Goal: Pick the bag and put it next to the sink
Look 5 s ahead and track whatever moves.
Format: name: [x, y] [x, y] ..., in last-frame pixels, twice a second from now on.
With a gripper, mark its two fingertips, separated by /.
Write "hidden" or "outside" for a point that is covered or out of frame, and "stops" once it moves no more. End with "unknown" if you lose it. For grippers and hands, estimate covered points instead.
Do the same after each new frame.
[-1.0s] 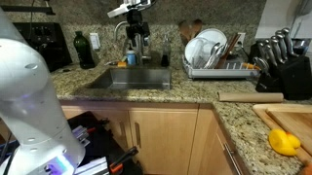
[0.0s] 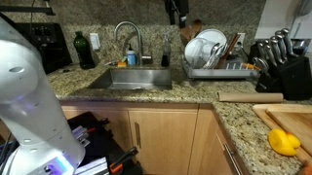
orange panko breadcrumb bag: [310, 172] [310, 172] [310, 172] [310, 172] [310, 172] [310, 172] [310, 172] [310, 172] hidden hidden [305, 107]
gripper: [184, 27]/[174, 24] [232, 1]/[218, 1] outside outside outside outside outside outside outside outside outside

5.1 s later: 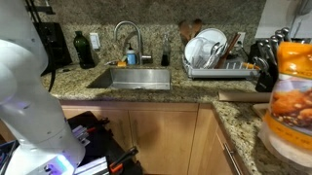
orange panko breadcrumb bag: [305, 107] [259, 113] [261, 141] [213, 112] [194, 89] [181, 76] [175, 74] [171, 73] [180, 81] [174, 77] [168, 73]
gripper: outside [274, 94]/[274, 94] [286, 110]/[285, 110] [222, 84]/[222, 84] [216, 73]/[216, 73] [178, 57]/[178, 57] [179, 57]/[179, 57] [178, 62]/[178, 62] [184, 70]/[183, 70] [173, 59]/[173, 59] [172, 62]/[172, 62]

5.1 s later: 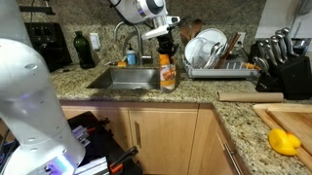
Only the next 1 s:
gripper: [172, 63]/[172, 63] [179, 58]/[172, 58] [179, 16]/[168, 25]

